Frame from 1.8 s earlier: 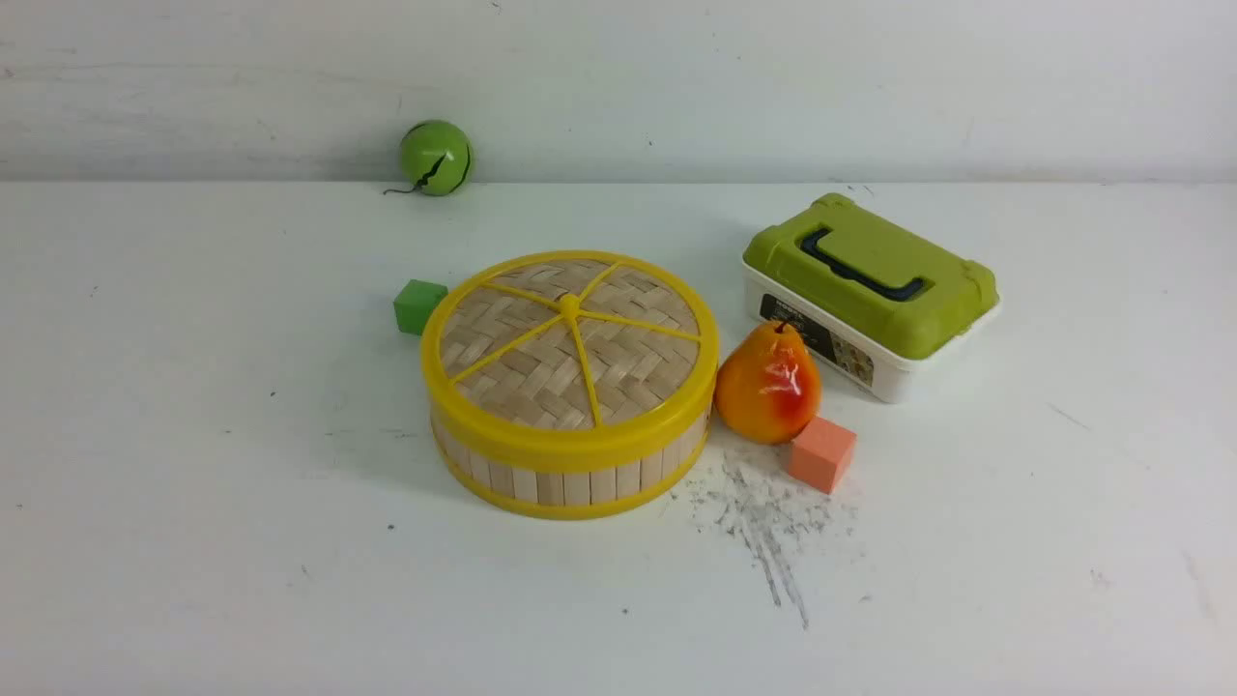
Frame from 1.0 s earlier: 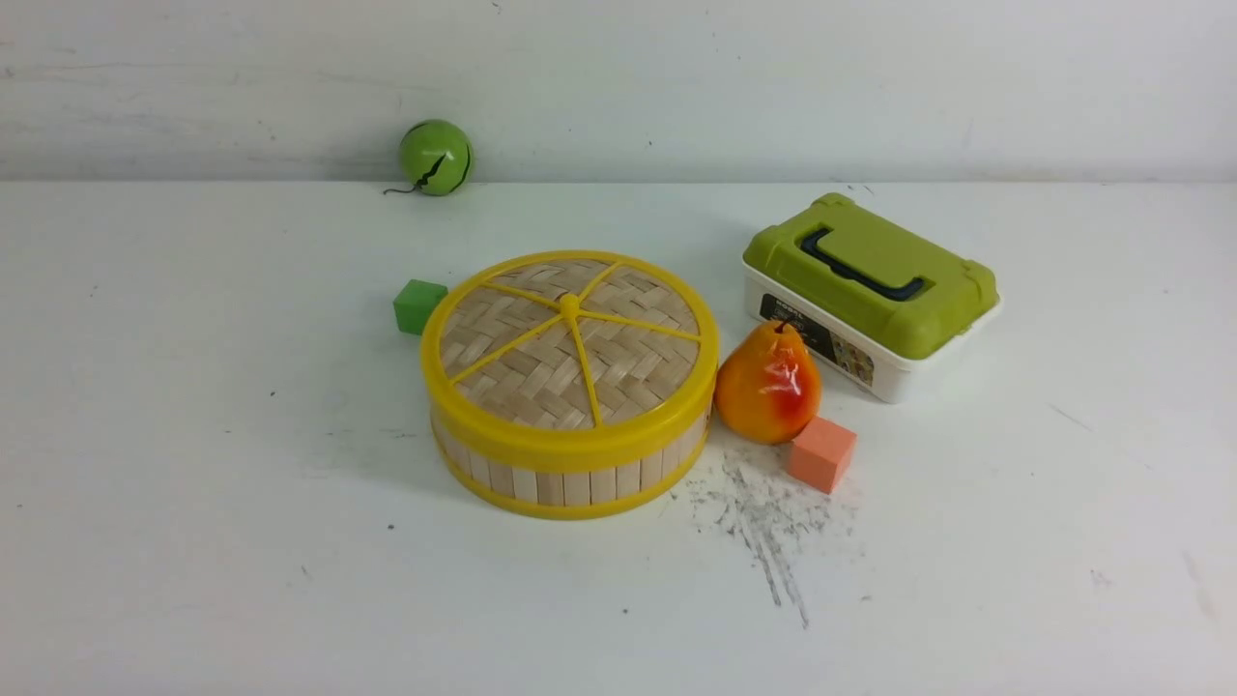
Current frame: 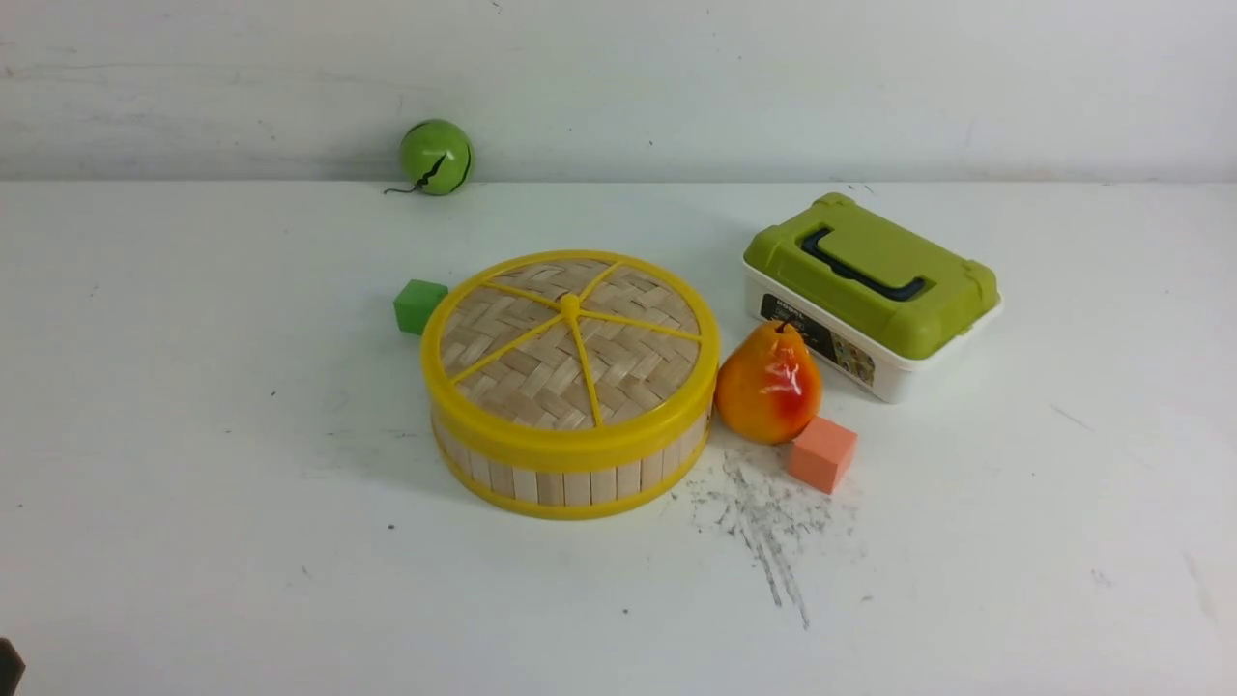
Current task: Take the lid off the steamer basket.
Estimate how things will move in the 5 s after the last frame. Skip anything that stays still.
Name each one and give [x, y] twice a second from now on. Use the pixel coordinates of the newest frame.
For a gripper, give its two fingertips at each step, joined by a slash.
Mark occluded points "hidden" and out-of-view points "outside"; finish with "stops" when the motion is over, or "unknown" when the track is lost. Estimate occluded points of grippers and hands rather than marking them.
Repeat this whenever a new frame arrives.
yellow-rimmed woven steamer lid: [570, 350] [570, 350] [570, 350] [570, 350] [570, 350] [570, 350] [570, 350] [570, 350] [555, 304] [151, 33] [218, 329]
robot's left gripper: outside/[3, 671] outside outside outside [433, 471]/[433, 471] [601, 328]/[602, 328] [552, 263]/[597, 273] [557, 312]/[590, 320] [546, 241]/[562, 246] outside [178, 341]/[197, 339]

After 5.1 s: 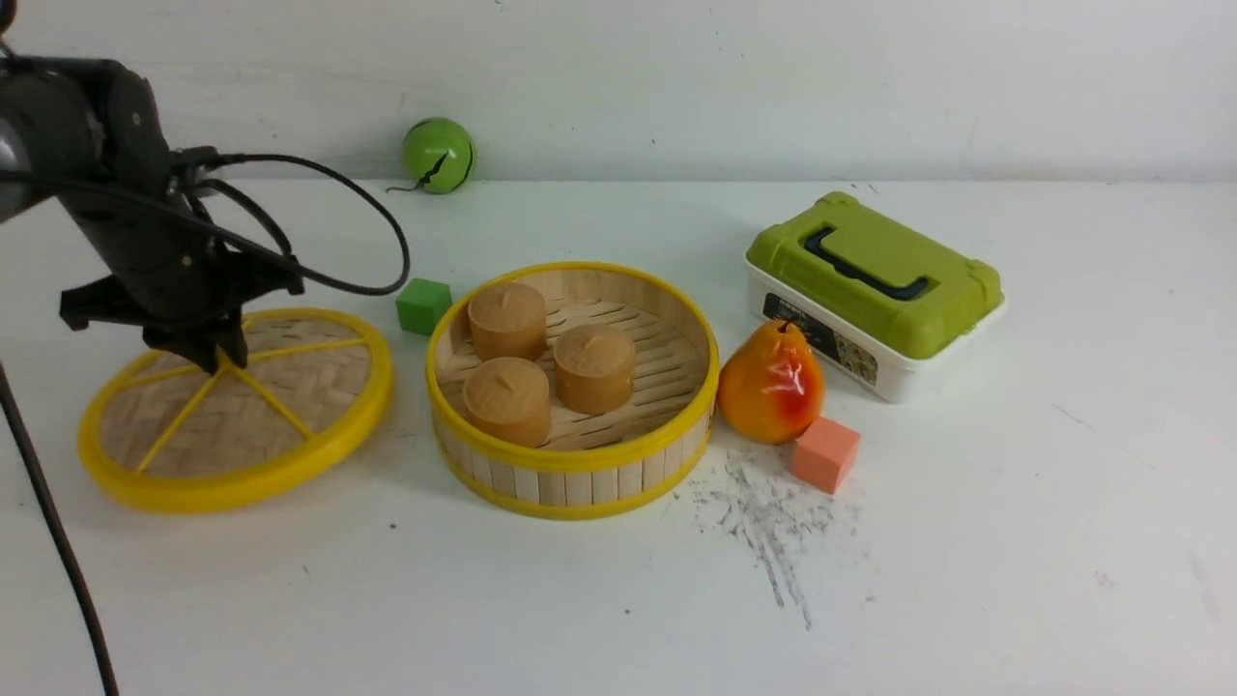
yellow-rimmed woven steamer lid: [236, 408] [259, 421] stops
robot's left gripper: [218, 361]/[236, 358] [237, 331]/[273, 324] outside outside outside outside outside outside stops

